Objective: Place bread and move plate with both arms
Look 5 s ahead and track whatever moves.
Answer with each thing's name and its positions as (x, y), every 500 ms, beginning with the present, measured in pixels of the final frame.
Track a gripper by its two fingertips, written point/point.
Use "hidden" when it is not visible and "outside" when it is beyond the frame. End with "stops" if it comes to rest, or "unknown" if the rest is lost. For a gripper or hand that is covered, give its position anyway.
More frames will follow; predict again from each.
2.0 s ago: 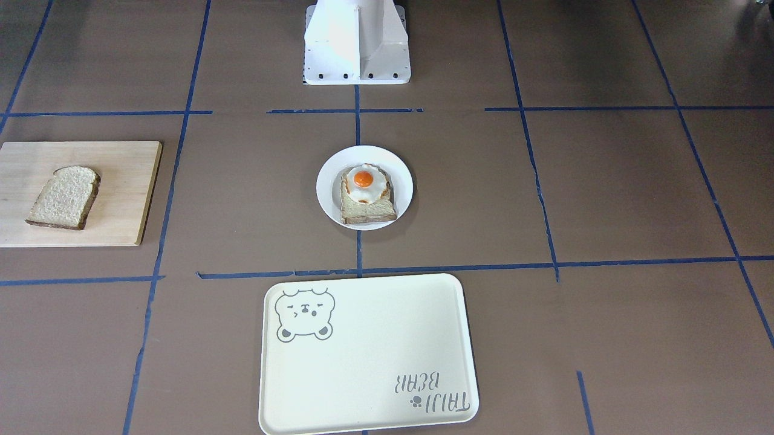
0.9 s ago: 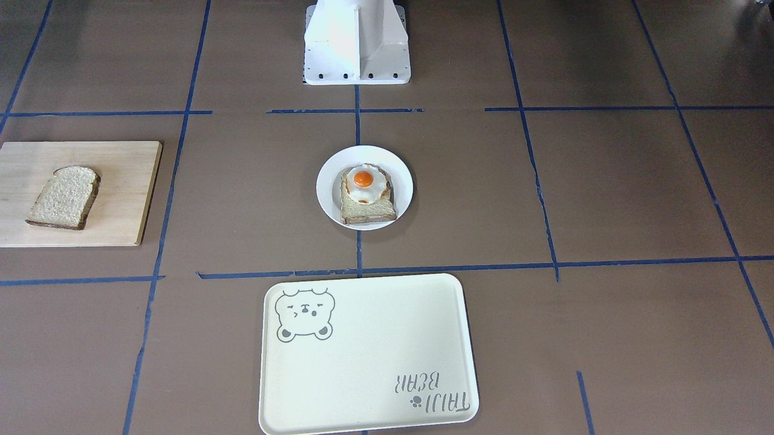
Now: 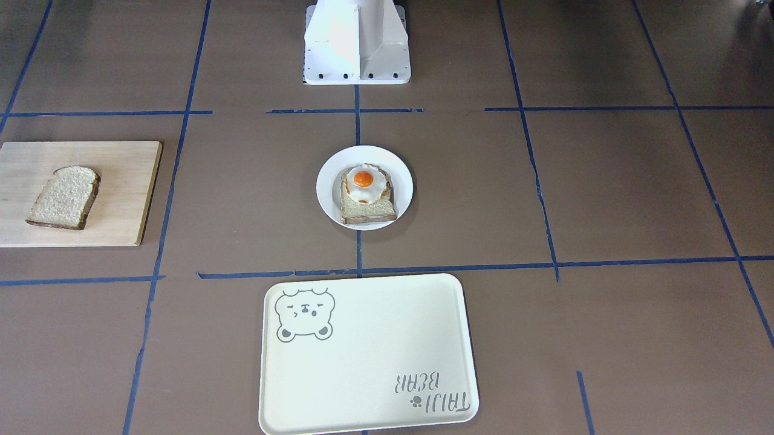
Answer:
robot's right gripper: outside outside outside (25, 187)/outside (46, 189)/(8, 191) (55, 194)/(23, 195) (56, 200)/(27, 200) (58, 199)/(29, 200) (53, 201)/(37, 201) (47, 202)/(44, 202) (51, 195)/(49, 196)

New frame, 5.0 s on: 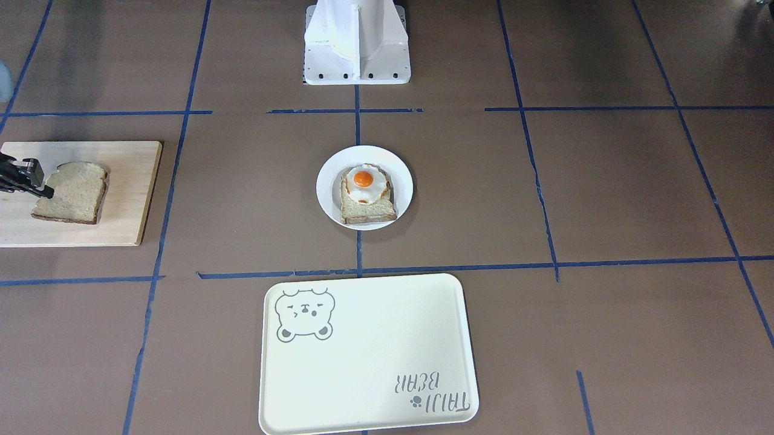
plain bread slice: (71, 193) (71, 188) (159, 190) (263, 193) (333, 182) (370, 177) (365, 186) stops
robot's left gripper: outside outside outside outside outside outside outside outside outside outside/(772, 124) (732, 142)/(703, 128)
robot's right gripper: (51, 195)/(49, 195) (45, 187)/(43, 188) (90, 200)/(88, 201) (229, 198)/(227, 199) (343, 175)/(341, 176) (350, 179)/(348, 180) (345, 186)/(343, 187) (349, 188)/(332, 192) (339, 196)/(304, 205) (281, 206)/(240, 211) (205, 202)/(154, 209)

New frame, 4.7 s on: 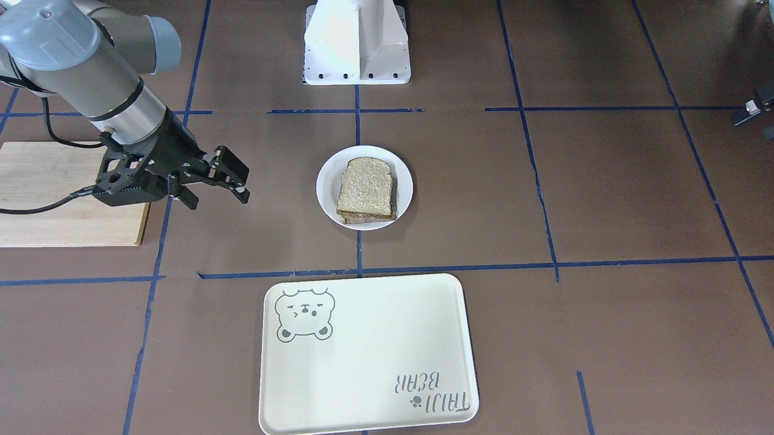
robot's left gripper: (765, 136)/(735, 123) (716, 155)/(686, 141) (692, 191)/(659, 179) (631, 201)/(604, 191) (601, 197)/(581, 186) (557, 189)/(544, 174) (489, 183)/(479, 166) (443, 188)/(429, 176) (423, 190)/(410, 182) (418, 189)/(405, 183) (408, 186)/(395, 181)
robot's right gripper: (247, 200)/(201, 206) (175, 207)/(122, 214) (160, 210)/(107, 217) (156, 212)/(102, 219) (152, 213)/(98, 219) (151, 210)/(96, 217) (145, 211)/(91, 217) (137, 209)/(84, 214) stops

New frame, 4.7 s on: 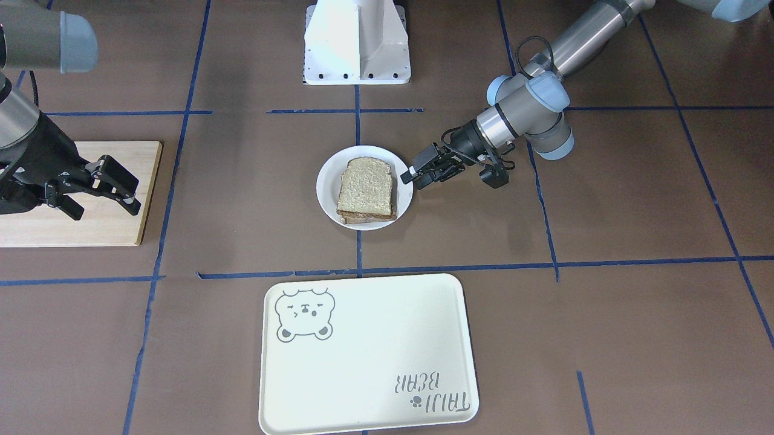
plain bread slice: (365, 188) (366, 187) (366, 186) (366, 185) (366, 183) (361, 185) (354, 190) (348, 194) (356, 241) (367, 297) (378, 353)
round white plate: (364, 187) (363, 187) (362, 187) (360, 188) (358, 188) (356, 188) (351, 192) (345, 196) (352, 242) (363, 297) (374, 352)
egg-topped bread slice: (368, 197) (366, 197) (365, 197) (364, 197) (362, 198) (360, 199) (355, 203) (349, 208) (358, 254) (370, 309) (382, 364)
robot's left gripper: (414, 188)/(401, 182) (401, 184)/(388, 179) (396, 183)/(387, 180) (394, 182)/(387, 179) (394, 181)/(386, 179) (389, 180)/(388, 179) (382, 175)/(381, 174) (376, 177)/(375, 177) (384, 215)/(383, 215) (393, 275)/(392, 275) (392, 315)/(391, 316)
robot's right gripper: (136, 210)/(83, 215) (134, 211)/(82, 216) (131, 210)/(79, 214) (130, 210)/(78, 214) (130, 210)/(78, 214) (130, 210)/(78, 214) (129, 210)/(77, 214) (109, 209)/(55, 214) (57, 202)/(2, 210) (0, 191)/outside outside

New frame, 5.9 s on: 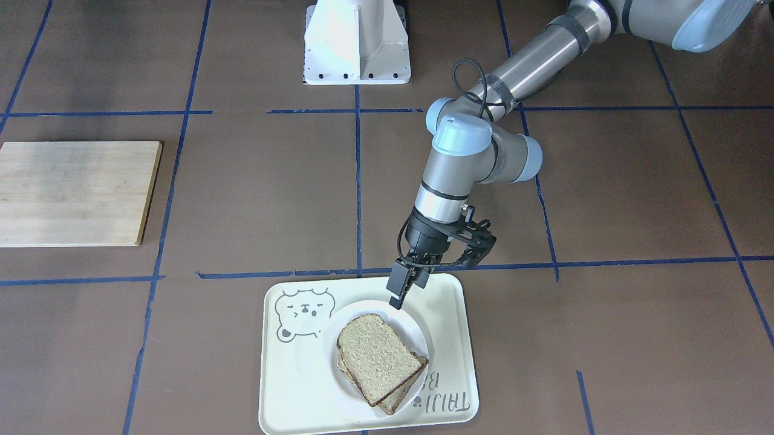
robot's left gripper: (418, 290)/(395, 309) (493, 241)/(458, 259) (624, 206)/(577, 217) outside/(736, 194) outside outside outside outside stops

